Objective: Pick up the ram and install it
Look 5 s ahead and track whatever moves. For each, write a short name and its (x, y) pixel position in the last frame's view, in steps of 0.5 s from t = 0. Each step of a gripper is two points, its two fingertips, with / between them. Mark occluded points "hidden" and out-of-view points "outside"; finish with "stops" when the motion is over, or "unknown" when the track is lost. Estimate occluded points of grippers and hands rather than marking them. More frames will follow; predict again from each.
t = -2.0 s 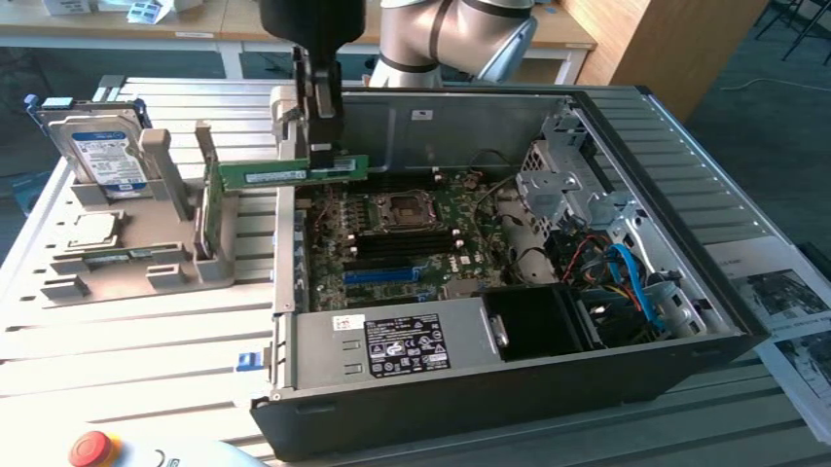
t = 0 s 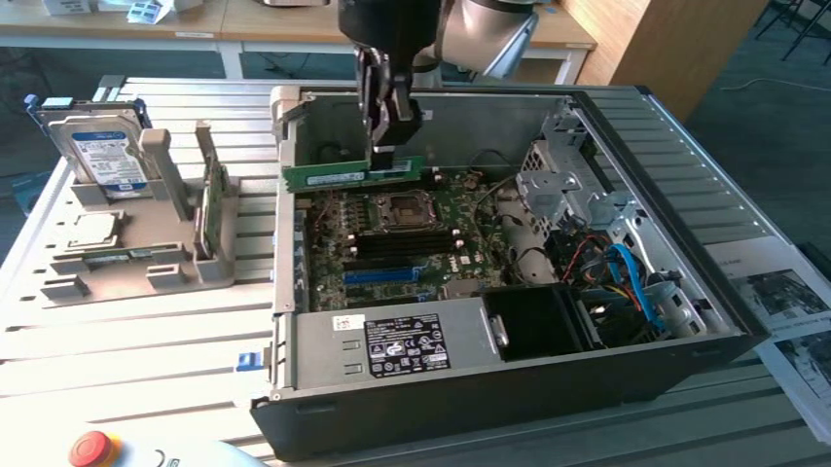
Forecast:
green RAM stick: (355, 174) (359, 174) (363, 174) (368, 174) (369, 173) (369, 173) (380, 173) (392, 174) (404, 175) stops
gripper: (376, 167)/(376, 169) (387, 167)/(387, 168) (391, 167)/(392, 168) (391, 167)/(392, 168) (391, 167)/(391, 168) (392, 167)/(393, 168) (402, 168)/(403, 169) (414, 168)/(415, 170) (427, 168)/(427, 170) stops

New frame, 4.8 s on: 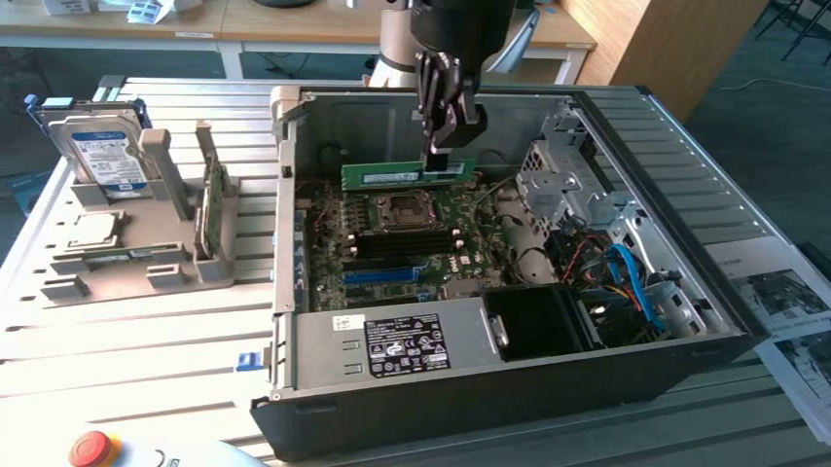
green RAM stick: (408, 174) (408, 168) (409, 163) (410, 158) (410, 153) (410, 149) (410, 145) stops
gripper: (430, 168)/(431, 169) (431, 164)/(431, 165) (431, 158)/(432, 159) (431, 151)/(431, 152) (430, 144)/(431, 145) (429, 136)/(430, 137) (429, 132)/(429, 133) (429, 132)/(429, 133) (429, 132)/(429, 133) (430, 133)/(431, 133) (437, 133)/(438, 134)

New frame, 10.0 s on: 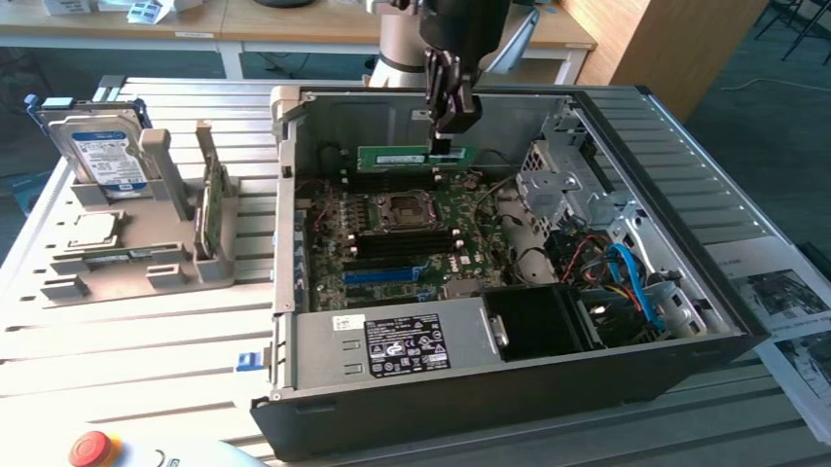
green RAM stick: (415, 158) (415, 162) (414, 167) (413, 171) (412, 175) (412, 179) (411, 182) (410, 185) (410, 188) stops
gripper: (435, 151)/(435, 152) (434, 156)/(435, 157) (433, 160)/(434, 161) (432, 166)/(433, 167) (431, 171)/(432, 172) (430, 174)/(431, 175) (430, 178)/(430, 179) (429, 181)/(429, 182) (428, 185)/(429, 186) stops

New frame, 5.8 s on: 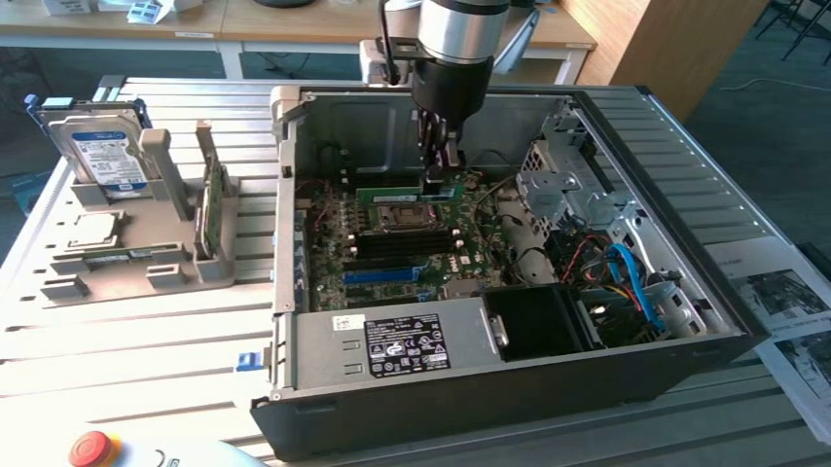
green RAM stick: (409, 196) (410, 197) (410, 199) (411, 201) (412, 202) (412, 206) (411, 210) (411, 213) (410, 216) stops
gripper: (427, 192)/(427, 193) (430, 192)/(430, 193) (430, 192)/(431, 193) (430, 195)/(431, 196) (430, 198)/(431, 199) (429, 202)/(430, 203) (429, 206)/(429, 207) (428, 209)/(428, 210) (427, 212)/(428, 213) stops

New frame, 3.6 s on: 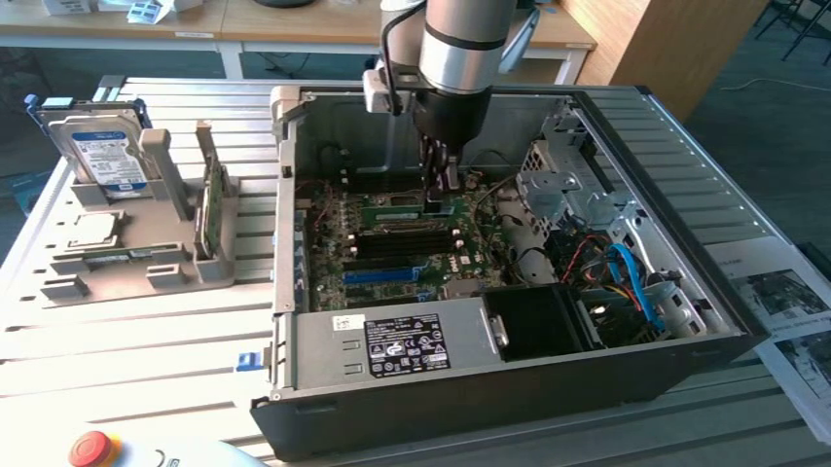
green RAM stick: (410, 214) (410, 217) (410, 219) (409, 222) (409, 224) (409, 225) stops
gripper: (428, 210)/(428, 211) (427, 213)/(427, 214) (427, 215)/(427, 216) (426, 218)/(426, 219) (426, 220)/(426, 221) (425, 221)/(426, 222) stops

